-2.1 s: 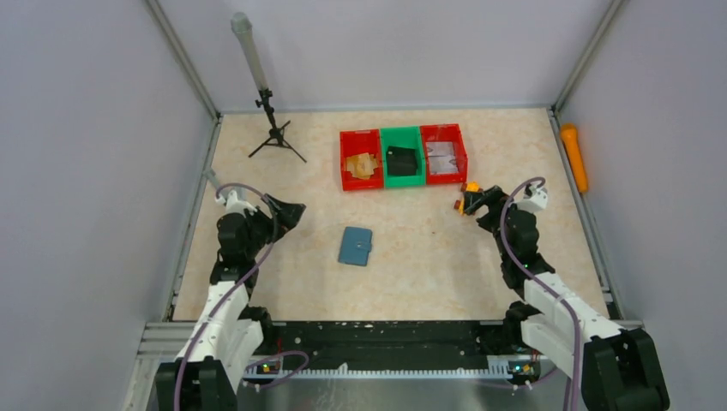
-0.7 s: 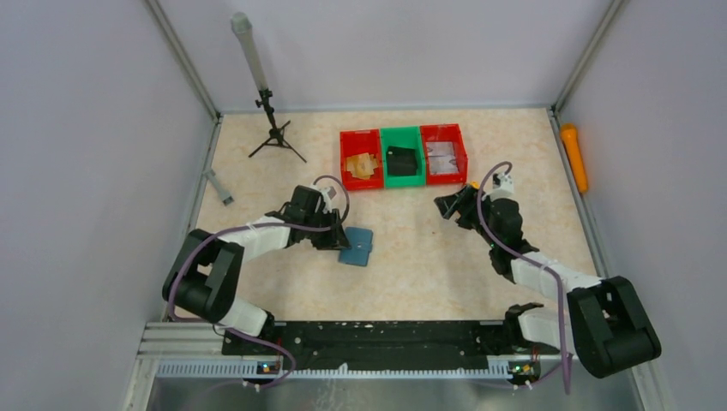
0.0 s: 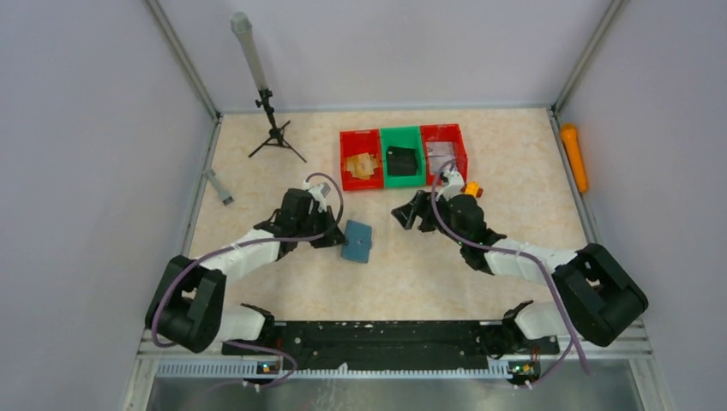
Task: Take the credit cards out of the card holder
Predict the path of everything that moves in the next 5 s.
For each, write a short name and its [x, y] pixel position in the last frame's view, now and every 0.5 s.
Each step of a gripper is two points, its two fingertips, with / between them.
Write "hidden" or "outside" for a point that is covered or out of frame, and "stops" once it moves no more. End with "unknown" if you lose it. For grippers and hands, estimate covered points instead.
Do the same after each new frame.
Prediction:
blue card holder: [357, 242] [353, 233] stops
robot's left gripper: [347, 241]/[347, 241] [344, 235]/[344, 235] [345, 231]/[345, 231] [343, 228]/[343, 228] [341, 229]/[341, 229] [340, 230]/[340, 230] [341, 228]/[341, 228] [344, 230]/[344, 230] [344, 231]/[344, 231] [324, 237]/[342, 233] [329, 235]/[355, 233]
robot's right gripper: [393, 211]/[412, 209] [360, 227]/[380, 219] [352, 234]/[371, 225] [359, 225]/[366, 223] [373, 223]/[385, 221] [364, 224]/[381, 219] [363, 227]/[377, 222] [366, 228]/[373, 226] [370, 227]/[370, 227] stops

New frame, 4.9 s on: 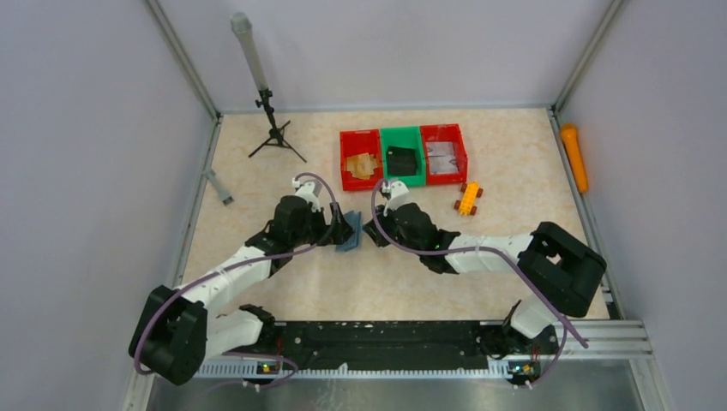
robot's left gripper: [328, 232]/[354, 231] [330, 238]/[350, 235] [323, 234]/[343, 226] [326, 237]/[344, 231] [330, 234]/[339, 231] [317, 229]/[329, 225] [311, 234]/[331, 228] [325, 221]/[337, 218] [335, 220]/[335, 220] [338, 233]/[338, 233] [337, 229]/[337, 229]
robot's right gripper: [365, 225]/[365, 225] [366, 226]/[366, 226] [370, 222]/[370, 222] [370, 222]/[370, 222] [370, 222]/[370, 222] [370, 223]/[370, 223] [368, 224]/[368, 224] [367, 226]/[367, 226] [375, 223]/[375, 223] [373, 226]/[390, 226] [372, 227]/[384, 228]

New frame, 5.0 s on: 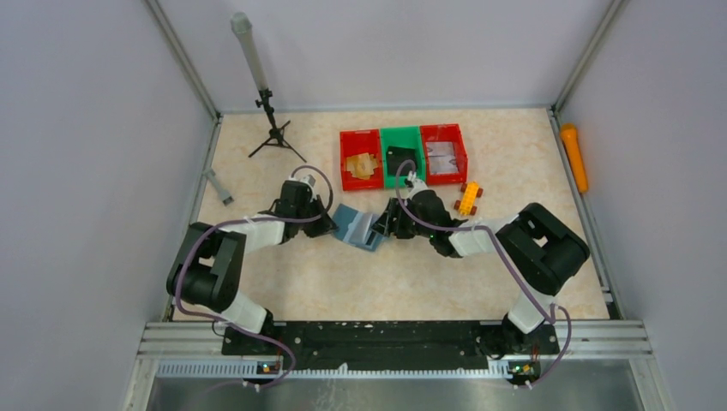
robot's left gripper: [337, 229]/[337, 229] [343, 229]/[343, 229] [347, 231]/[347, 231] [349, 236]/[360, 234] [348, 237]/[367, 235] [351, 234]/[370, 232] [352, 233]/[361, 231] [349, 233]/[364, 228] [340, 236]/[364, 233] [347, 236]/[372, 236] [354, 237]/[366, 236]

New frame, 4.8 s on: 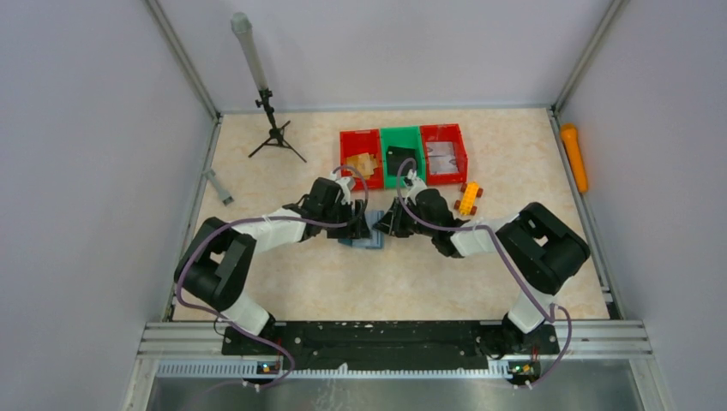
robot's left gripper: [352, 236]/[370, 235] [353, 238]/[362, 237] [343, 236]/[358, 232] [322, 232]/[345, 226] [346, 238]/[368, 237] [354, 233]/[371, 232] [355, 234]/[368, 233] [351, 237]/[358, 236] stops

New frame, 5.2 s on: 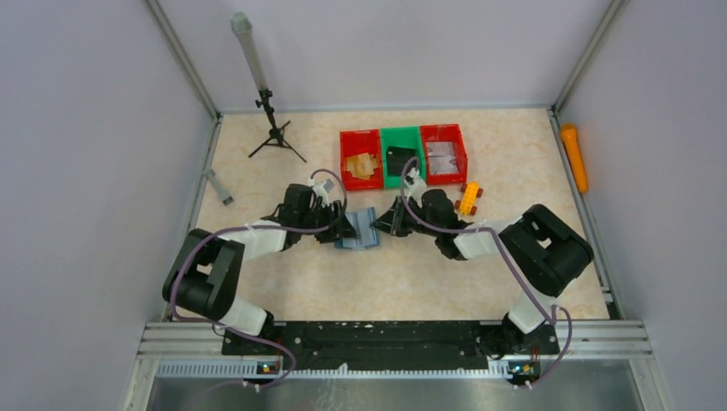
robot's left gripper: [348, 238]/[359, 235] [354, 233]/[354, 233] [357, 236]/[358, 236] [359, 237]/[360, 237] stops
robot's right gripper: [371, 225]/[372, 225] [376, 220]/[377, 220] [377, 222]/[378, 222] [376, 222]/[377, 222] [373, 223]/[375, 223] [368, 226]/[375, 226] [363, 231]/[375, 229] [355, 234]/[376, 231] [355, 233]/[377, 230] [360, 229]/[379, 227] [375, 227]/[378, 227]

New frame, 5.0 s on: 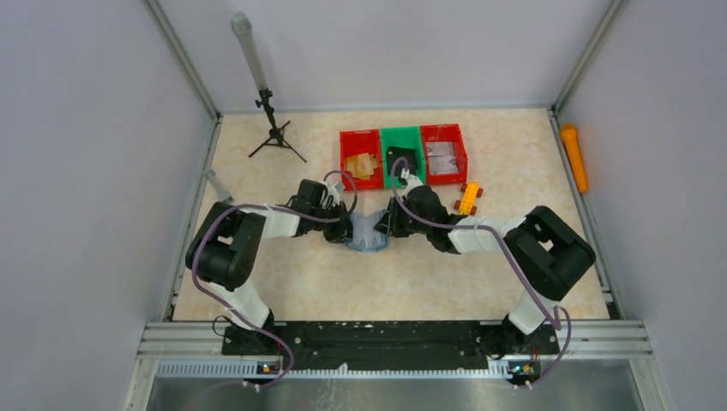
robot's left gripper: [361, 240]/[362, 240] [344, 242]/[350, 240] [343, 239]/[354, 232] [341, 237]/[353, 228] [348, 236]/[350, 235] [351, 232]/[351, 232] [351, 229]/[351, 229] [349, 231]/[350, 230] [354, 234]/[357, 232] [358, 232]/[358, 231] [358, 227]/[358, 227]
robot's right gripper: [375, 227]/[378, 227] [375, 228]/[378, 228] [374, 228]/[377, 228] [374, 228]/[376, 228] [374, 227]/[376, 227] [374, 226]/[388, 228] [386, 210]/[400, 211] [373, 227]/[379, 227] [373, 227]/[379, 227] [365, 226]/[369, 225] [363, 225]/[369, 225]

